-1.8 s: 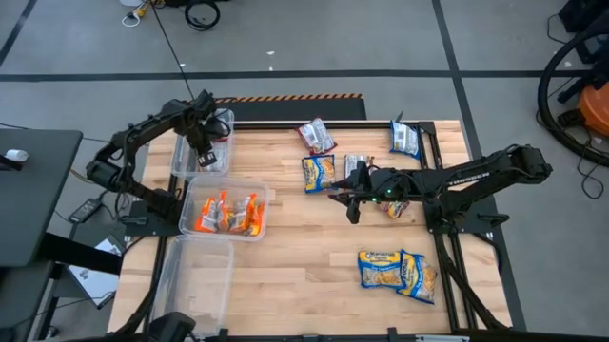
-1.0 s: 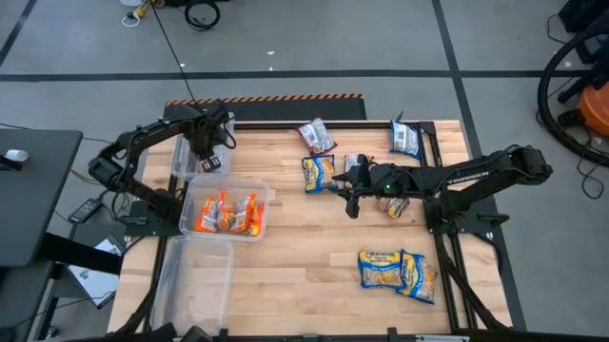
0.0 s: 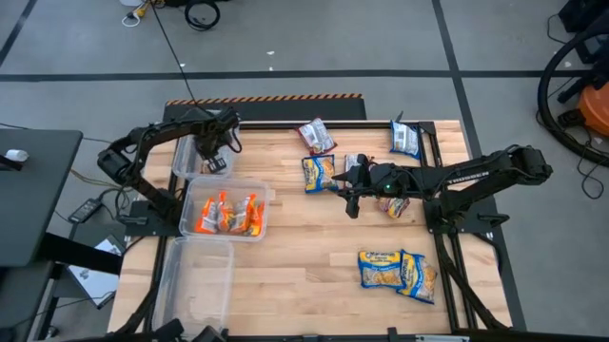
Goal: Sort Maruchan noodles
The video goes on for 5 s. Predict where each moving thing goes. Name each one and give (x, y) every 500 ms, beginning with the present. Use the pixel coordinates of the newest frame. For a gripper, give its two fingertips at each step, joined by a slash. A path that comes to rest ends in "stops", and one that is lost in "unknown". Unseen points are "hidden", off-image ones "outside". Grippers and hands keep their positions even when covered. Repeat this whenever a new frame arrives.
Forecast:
empty clear plastic container: (193, 289) (195, 290) (194, 290) (194, 291) (194, 291) (194, 291) (194, 291) (220, 290) (238, 290) stops
robot's left gripper: (206, 154)/(206, 155) (210, 158)/(210, 159) (216, 164)/(217, 165) (214, 160)/(215, 161) (230, 162)/(231, 163) (224, 244)/(224, 245) (207, 277)/(207, 278) (248, 278)/(249, 279) (258, 263)/(258, 263) (235, 184)/(236, 185) (215, 155)/(216, 155)
robot's right gripper: (329, 189)/(332, 178) (329, 189)/(332, 178) (329, 190)/(332, 180) (330, 191)/(332, 180) (330, 184)/(333, 174) (335, 189)/(337, 179) (336, 207)/(337, 196) (346, 206)/(347, 194) (348, 205)/(349, 193) (343, 194)/(345, 182) (343, 194)/(345, 182)

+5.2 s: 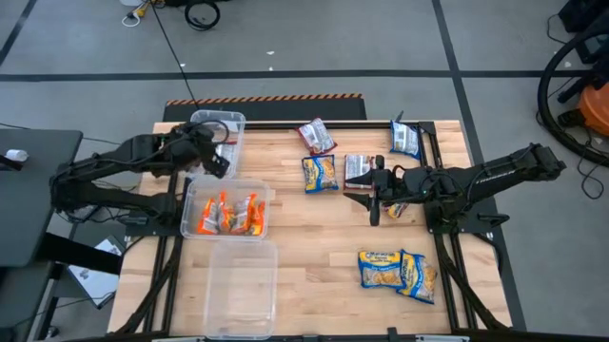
robot's left gripper: (216, 145)/(217, 146) (215, 137)/(216, 138) (217, 139)/(218, 140) (217, 142)/(217, 143) (212, 142)/(213, 142) (204, 126)/(204, 126) (211, 129)/(212, 129) (211, 127)/(211, 128) (211, 127)/(211, 128) (212, 126)/(213, 127) (222, 139)/(222, 140)

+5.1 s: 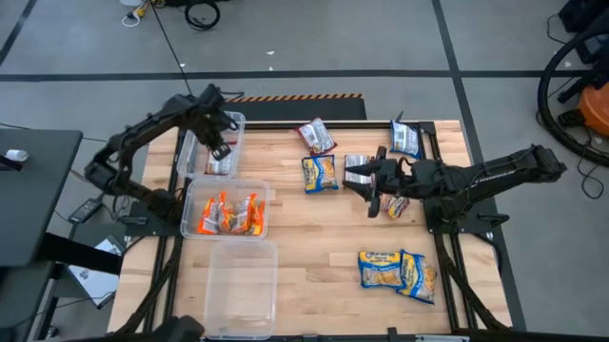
robot's right gripper: (342, 180)/(344, 168) (341, 176)/(344, 165) (341, 176)/(344, 165) (342, 166)/(346, 156) (338, 167)/(342, 158) (336, 167)/(340, 158) (336, 164)/(340, 154) (337, 159)/(342, 149) (336, 161)/(341, 152) (337, 156)/(342, 147) (337, 155)/(342, 147)

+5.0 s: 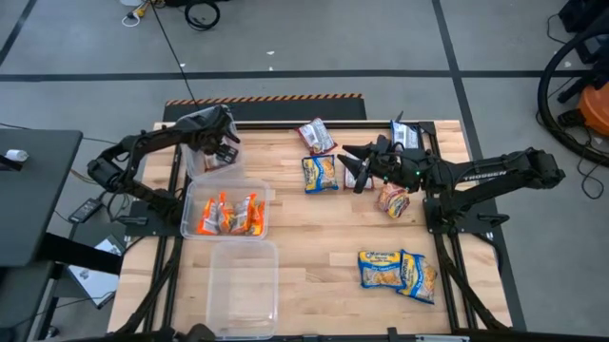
red Maruchan noodle packet: (220, 153) (221, 157) (222, 155) (220, 137) (261, 143) (272, 167) (261, 181) (261, 182) (269, 189) (281, 181) (283, 176)
robot's left gripper: (212, 148)/(223, 153) (220, 159)/(226, 163) (221, 154)/(221, 154) (220, 135)/(221, 135) (258, 140)/(258, 140) (264, 162)/(264, 162) (249, 174)/(249, 174) (246, 178)/(246, 178) (257, 182)/(257, 182) (275, 170)/(275, 170) (277, 164)/(276, 165)
robot's right gripper: (337, 155)/(342, 147) (337, 154)/(343, 146) (337, 154)/(343, 146) (336, 153)/(342, 143) (294, 155)/(301, 138) (307, 159)/(311, 132) (292, 178)/(293, 153) (288, 184)/(288, 159) (288, 192)/(287, 171) (287, 192)/(286, 172) (287, 183)/(287, 172)

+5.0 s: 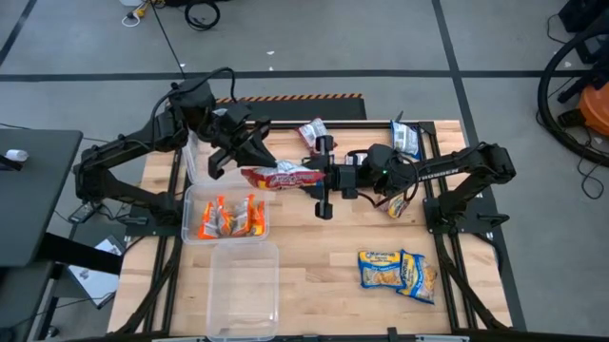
red Maruchan noodle packet: (283, 176) (281, 168) (284, 154) (288, 140) (289, 126) (285, 117) (261, 104) (235, 116) (213, 158) (217, 167) (216, 169)
robot's left gripper: (277, 164)/(276, 165) (259, 133)/(246, 147) (247, 116)/(237, 137) (273, 114)/(265, 135) (276, 122)/(271, 132) (266, 110)/(264, 115) (247, 96)/(246, 101) (211, 109)/(213, 113) (212, 153)/(214, 156) (220, 176)/(221, 179) (216, 175)/(217, 180)
robot's right gripper: (287, 183)/(287, 172) (286, 177)/(287, 165) (290, 150)/(291, 141) (291, 138)/(294, 129) (290, 137)/(293, 128) (289, 139)/(296, 121) (287, 147)/(296, 121) (283, 153)/(292, 130) (282, 156)/(291, 132) (282, 160)/(290, 137) (281, 161)/(290, 138)

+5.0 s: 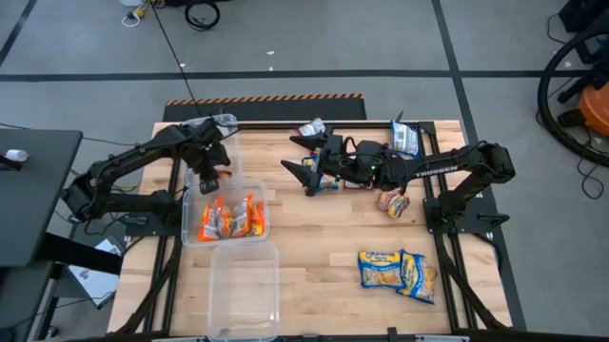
red Maruchan noodle packet: (216, 169) (216, 171) (218, 170) (219, 173) (217, 174) (215, 177) stops
robot's left gripper: (216, 175)/(217, 180) (215, 173)/(216, 175) (219, 167)/(220, 170) (217, 170)/(219, 175) (213, 173)/(213, 174) (213, 177)/(213, 178) (211, 175)/(213, 182) (229, 150)/(231, 157) (250, 135)/(249, 143) (255, 135)/(254, 145) (250, 121)/(250, 131)
robot's right gripper: (281, 161)/(290, 138) (281, 160)/(290, 138) (281, 161)/(290, 138) (281, 165)/(289, 142) (281, 165)/(289, 142) (281, 163)/(290, 141) (281, 161)/(290, 139) (300, 140)/(316, 127) (328, 134)/(342, 129) (330, 152)/(340, 146) (329, 149)/(337, 143)

